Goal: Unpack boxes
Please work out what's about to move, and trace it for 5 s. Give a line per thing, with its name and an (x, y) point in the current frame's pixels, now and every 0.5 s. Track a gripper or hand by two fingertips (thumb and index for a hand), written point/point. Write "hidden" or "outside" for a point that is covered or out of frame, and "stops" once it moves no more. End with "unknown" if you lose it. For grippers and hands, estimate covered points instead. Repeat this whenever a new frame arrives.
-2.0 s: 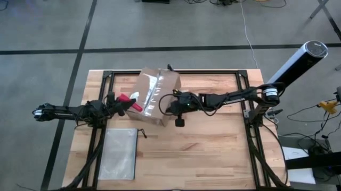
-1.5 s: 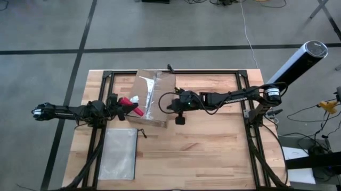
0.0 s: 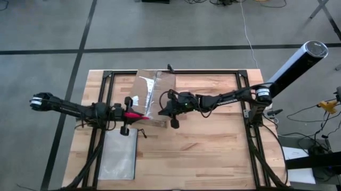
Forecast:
red box cutter: (136, 116) (138, 116) (139, 117) (140, 117) (140, 116) (140, 115) (140, 115) (142, 116) (145, 117) (148, 119) (151, 120)
human hand: outside outside outside outside outside outside outside outside (311, 12)/(311, 17) (306, 8)/(308, 12) (302, 5)/(305, 8)
robot's left gripper: (144, 116)/(144, 118) (148, 118)/(148, 119) (147, 117)/(147, 118) (148, 118)/(147, 119) (147, 117)/(147, 118) (147, 115)/(147, 116) (148, 115)/(148, 117) (150, 116)/(150, 118) (153, 118)/(153, 119) (159, 120)/(158, 121) (158, 119)/(158, 120)

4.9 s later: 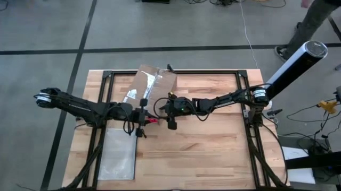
red box cutter: (151, 120) (149, 118) (146, 116) (145, 115) (144, 115) (139, 111) (137, 111) (137, 112) (142, 118) stops
human hand: (302, 5)/(305, 8) outside outside outside outside outside outside outside outside (224, 10)/(226, 13) (176, 8)/(179, 11)
robot's left gripper: (158, 119)/(158, 121) (155, 117)/(155, 118) (151, 114)/(151, 115) (151, 114)/(151, 115) (151, 114)/(150, 115) (146, 110)/(146, 112) (145, 110)/(145, 111) (146, 111)/(146, 113) (152, 117)/(152, 118) stops
robot's right gripper: (159, 116)/(160, 109) (162, 113)/(163, 106) (170, 108)/(172, 102) (163, 110)/(164, 103) (156, 114)/(157, 106) (152, 111)/(153, 104) (147, 111)/(148, 104) (152, 112)/(153, 105) stops

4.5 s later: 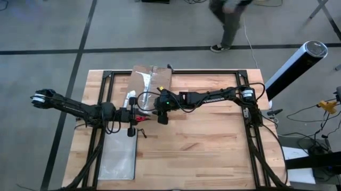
human hand: (224, 10)/(226, 13) (176, 8)/(179, 11) (128, 12)/(131, 14) (78, 17)/(81, 20) (53, 23)/(56, 26) (34, 30)/(37, 32) (37, 39)/(41, 40) (38, 60)/(42, 59) (32, 126)/(36, 123) outside outside

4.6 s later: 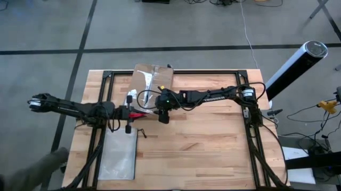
robot's left gripper: (147, 115)/(146, 116) (146, 115)/(146, 116) (145, 114)/(145, 115) (144, 113)/(144, 114) (145, 114)/(144, 115) (143, 113)/(143, 114) (143, 111)/(142, 112) (139, 109)/(139, 110) (141, 108)/(141, 109) (142, 111)/(142, 112) (142, 120)/(141, 121)

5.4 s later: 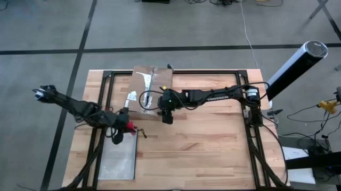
red box cutter: (130, 127) (138, 131) (143, 136) (145, 137) (146, 134) (149, 135) (145, 129) (146, 124) (147, 122) (149, 121) (151, 119)
robot's left gripper: (137, 130)/(136, 131) (145, 133)/(145, 134) (152, 139)/(152, 140) (149, 146)/(148, 147) (153, 136)/(153, 137) (157, 138)/(156, 139) (152, 131)/(151, 132) (154, 124)/(154, 125) (157, 122)/(157, 124) (157, 122)/(157, 123) (157, 120)/(157, 122)
robot's right gripper: (158, 113)/(158, 106) (158, 113)/(158, 106) (158, 113)/(158, 106) (158, 113)/(158, 106) (159, 113)/(159, 106) (158, 113)/(158, 106) (157, 120)/(156, 112) (157, 125)/(155, 117) (155, 125)/(154, 119) (155, 123)/(154, 122) (157, 119)/(157, 119)

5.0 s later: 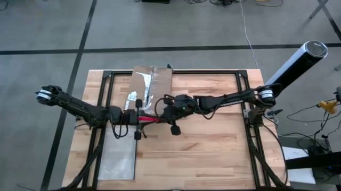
taped cardboard box: (148, 93) (148, 93) (148, 93) (148, 93) (148, 93) (148, 93) (148, 93) (148, 93) (149, 95) (151, 101) (153, 107)
red box cutter: (151, 119) (158, 112) (173, 89) (190, 89) (196, 98) stops
robot's left gripper: (157, 120)/(157, 122) (155, 112)/(156, 118) (153, 107)/(155, 118) (152, 107)/(153, 118) (152, 108)/(153, 118) (148, 103)/(151, 112) (142, 100)/(146, 109) (141, 100)/(145, 109) (141, 99)/(144, 107) (141, 99)/(145, 107) (146, 102)/(149, 111)
robot's right gripper: (157, 119)/(157, 119) (166, 111)/(166, 110) (181, 95)/(181, 95) (196, 95)/(196, 95) (199, 103)/(200, 101) (189, 99)/(191, 94) (172, 92)/(174, 87) (161, 95)/(163, 90) (163, 103)/(164, 98) (162, 120)/(163, 114) (160, 123)/(161, 118)

